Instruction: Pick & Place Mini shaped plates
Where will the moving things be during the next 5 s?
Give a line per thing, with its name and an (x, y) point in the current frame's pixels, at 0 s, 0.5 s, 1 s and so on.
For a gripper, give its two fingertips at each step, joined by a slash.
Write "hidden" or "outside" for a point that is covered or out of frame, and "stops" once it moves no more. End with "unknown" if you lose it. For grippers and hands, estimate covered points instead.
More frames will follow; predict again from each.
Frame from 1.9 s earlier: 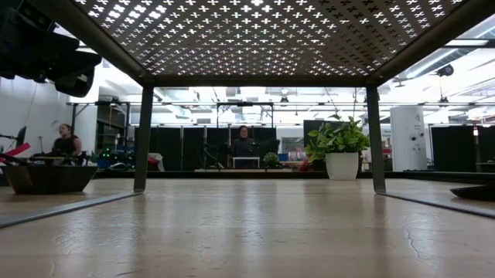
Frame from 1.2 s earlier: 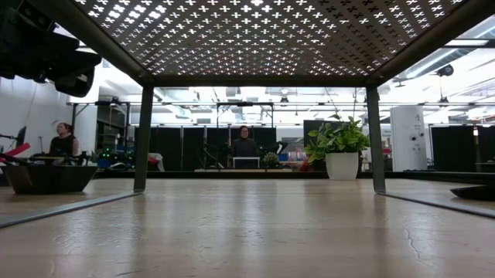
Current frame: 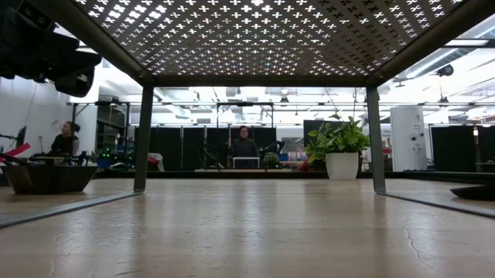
robot's right gripper: outside outside outside outside outside outside outside (320, 14)/(320, 14) (322, 5)/(322, 5) (325, 2)/(325, 3) outside

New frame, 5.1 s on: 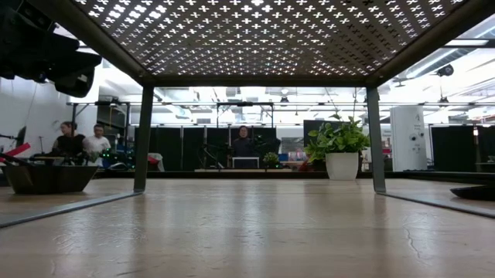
small black plate: (487, 192) (487, 192) (487, 192) (487, 192) (487, 192) (487, 193) (486, 193) (485, 170) (484, 112) (483, 66) hidden
robot's right gripper: outside (443, 21)/(443, 21) (475, 76)/(474, 80) (480, 132)/(485, 136) (484, 160)/(489, 165) (488, 177)/(493, 181) outside outside (492, 150)/(492, 150) (475, 49)/(475, 49) outside

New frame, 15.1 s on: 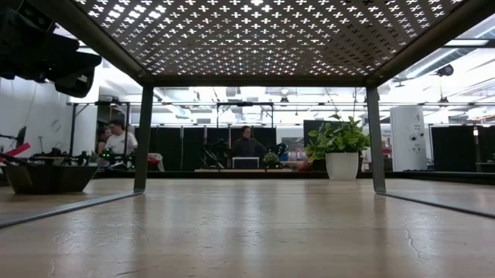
robot's right gripper: outside outside outside outside outside outside (411, 7)/(411, 7) (421, 4)/(421, 4) (421, 29)/(421, 29) (427, 64)/(427, 65) (428, 69)/(428, 69)

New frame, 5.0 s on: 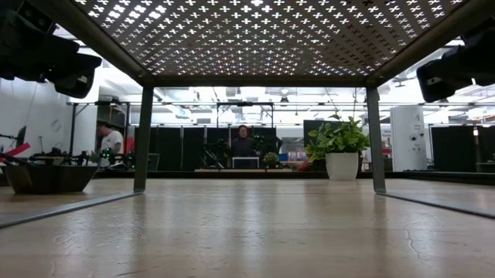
robot's left gripper: (98, 61)/(81, 50) (97, 62)/(81, 50) (98, 62)/(81, 50) (102, 46)/(87, 30) (102, 22)/outside (115, 55)/(111, 37) (110, 29)/(100, 5) (114, 16)/outside (100, 58)/(88, 42) (81, 107)/(65, 99) (61, 135)/(42, 132)

